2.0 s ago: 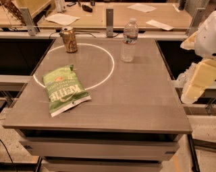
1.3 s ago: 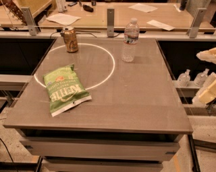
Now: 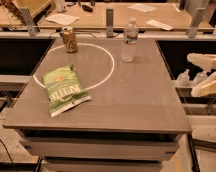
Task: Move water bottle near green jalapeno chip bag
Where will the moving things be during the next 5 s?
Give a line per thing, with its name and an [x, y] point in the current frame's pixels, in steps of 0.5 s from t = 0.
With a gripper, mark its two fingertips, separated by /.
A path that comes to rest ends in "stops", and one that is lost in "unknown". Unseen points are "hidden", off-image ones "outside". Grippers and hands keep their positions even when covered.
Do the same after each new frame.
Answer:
robot gripper: [193, 93]/[189, 57] [189, 91]/[186, 56] [179, 84]/[180, 53] [170, 76]/[176, 49] [160, 69]/[174, 45] [151, 63]/[169, 42] [148, 60]/[165, 40] [145, 58]/[162, 39] [139, 55]/[159, 37] [134, 52]/[154, 35] [129, 51]/[148, 34]

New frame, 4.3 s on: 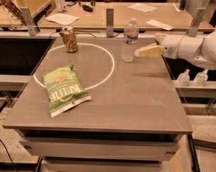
clear water bottle: [129, 41] [129, 41] [129, 41] [129, 41] [129, 41] [127, 42] [126, 42] [122, 44] [118, 46] [114, 48] [106, 52]
robot gripper: [136, 53]/[156, 36] [131, 51]/[150, 34] [126, 51]/[145, 34] [123, 50]/[140, 34] [120, 48]/[135, 35] [121, 45]/[128, 37] [120, 44]/[127, 37] [116, 47]/[123, 37] [114, 49]/[121, 39] [110, 51]/[117, 40] [101, 56]/[108, 44]

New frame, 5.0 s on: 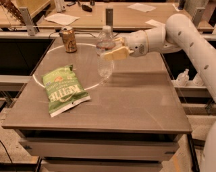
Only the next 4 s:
clear water bottle: [106, 52] [98, 59] [90, 62] [84, 63] [81, 64] [80, 66] [80, 68] [79, 70] [79, 71]
green jalapeno chip bag: [64, 90] [64, 90] [64, 90] [63, 90] [61, 91] [61, 91] [61, 91] [59, 91] [58, 91]
robot gripper: [101, 56]/[108, 44] [93, 63]/[100, 50] [85, 67]/[92, 53] [79, 69]/[86, 54] [76, 71]/[82, 55] [76, 73]/[81, 57] [76, 76]/[79, 59] [76, 78]/[78, 61] [77, 79]/[78, 63]

